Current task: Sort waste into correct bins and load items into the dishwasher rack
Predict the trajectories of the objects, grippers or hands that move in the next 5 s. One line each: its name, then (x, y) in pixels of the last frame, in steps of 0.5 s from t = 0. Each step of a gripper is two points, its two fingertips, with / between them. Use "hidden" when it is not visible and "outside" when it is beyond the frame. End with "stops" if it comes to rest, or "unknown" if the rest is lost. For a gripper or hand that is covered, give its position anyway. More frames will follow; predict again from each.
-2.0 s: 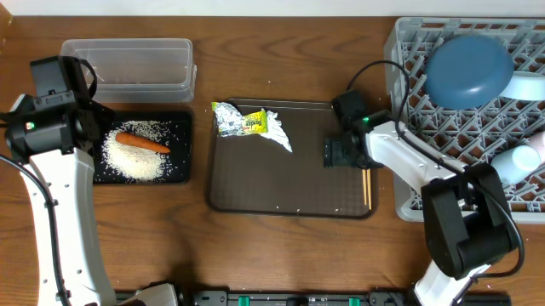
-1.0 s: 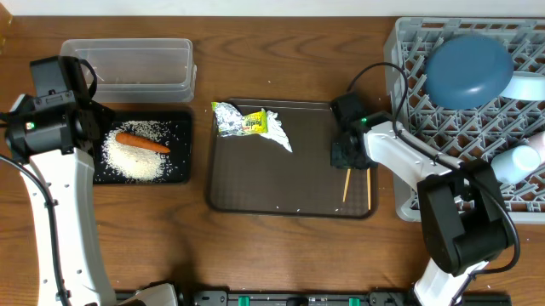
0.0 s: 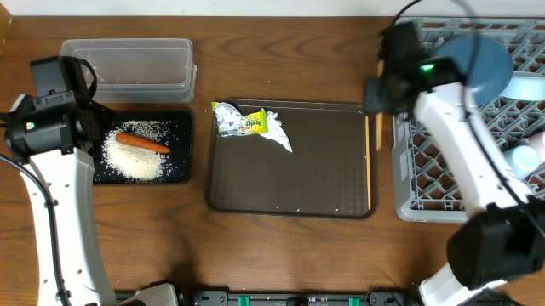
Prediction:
wooden chopstick: (379, 99) (437, 63) (410, 88) (410, 100) stops
robot's right gripper: (381, 99)/(382, 99) (434, 70)/(437, 71) (423, 82)/(427, 82) (395, 91)/(425, 93) (333, 138)/(373, 138) (340, 155)/(380, 158) (337, 156)/(375, 158) (334, 156)/(372, 159) (334, 153)/(372, 156) (334, 156)/(372, 159) (333, 159)/(370, 162)

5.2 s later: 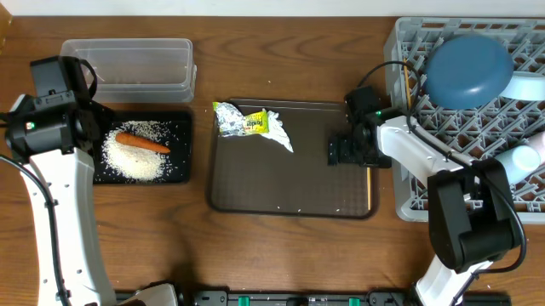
wooden chopstick: (368, 162) (357, 163) (352, 164) (398, 104) (421, 74) (410, 90) (411, 93) (411, 97) stops
robot's right gripper: (333, 159)/(370, 162) (345, 163)/(358, 163) (350, 167)/(350, 167) (388, 86)/(388, 86) (442, 63)/(442, 63) (416, 79)/(433, 81) (402, 84)/(439, 90) (427, 90)/(476, 102) (453, 98)/(502, 118) stops

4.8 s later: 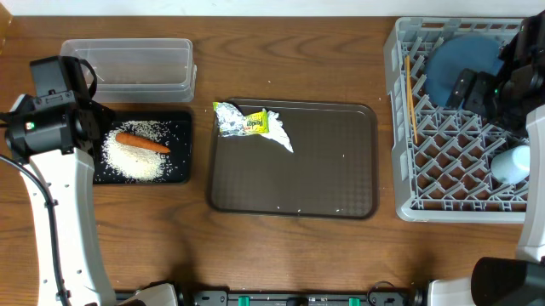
robot's left gripper: (63, 164)/(90, 120) (63, 164)/(90, 120) (122, 174)/(148, 134) (232, 146)/(272, 128) (254, 146)/(291, 124) (262, 158)/(299, 138) (253, 153)/(292, 137) (262, 141)/(297, 123) (266, 152)/(295, 132) (275, 143)/(289, 133) (283, 140)/(284, 140)

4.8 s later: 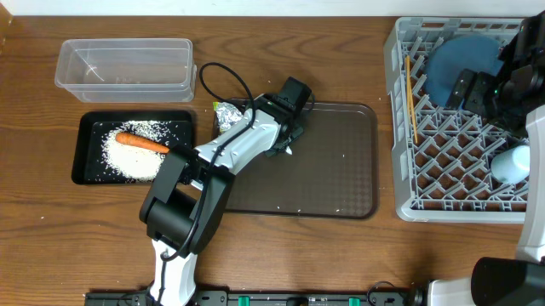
crumpled white napkin: (278, 133) (281, 133) (281, 125) hidden (176, 82) hidden (175, 84) stops
robot's left gripper: (279, 140)/(284, 136) (287, 135)/(288, 135) (285, 125)/(286, 124) (188, 59)/(190, 56) (153, 70)/(164, 48) (195, 79)/(214, 54) (237, 118)/(265, 95) (229, 130)/(252, 104) (242, 137)/(262, 113) (250, 132)/(257, 125) (250, 133)/(251, 133)

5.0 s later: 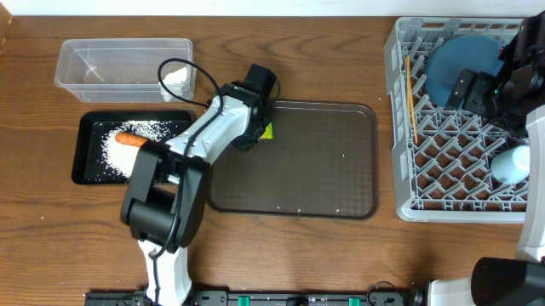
yellow and silver foil wrapper: (244, 126) (236, 71) (145, 36) (148, 65) (149, 71) stops
robot's left gripper: (250, 133)/(251, 133) (234, 79)/(234, 78) (159, 45)/(159, 44) (140, 63)/(164, 41) (156, 108)/(191, 85) (176, 131)/(211, 107) (177, 131)/(211, 107) (177, 132)/(211, 108) (170, 151)/(208, 129) (179, 156)/(214, 144) (180, 165)/(218, 166)

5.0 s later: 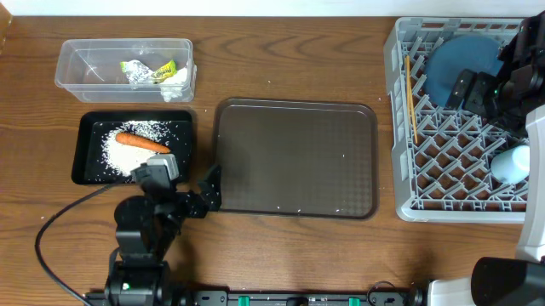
robot's left gripper: (180, 165)/(218, 166) (170, 164)/(210, 166) (166, 171)/(205, 171) (158, 174)/(199, 172) stops
robot's right gripper: (453, 99)/(501, 119) (453, 99)/(501, 119) (453, 99)/(501, 119) (453, 99)/(501, 119) (453, 99)/(501, 119) (453, 99)/(501, 119) (453, 99)/(501, 119) (473, 97)/(527, 120) (510, 135)/outside (475, 153)/(535, 169) (430, 164)/(480, 169)

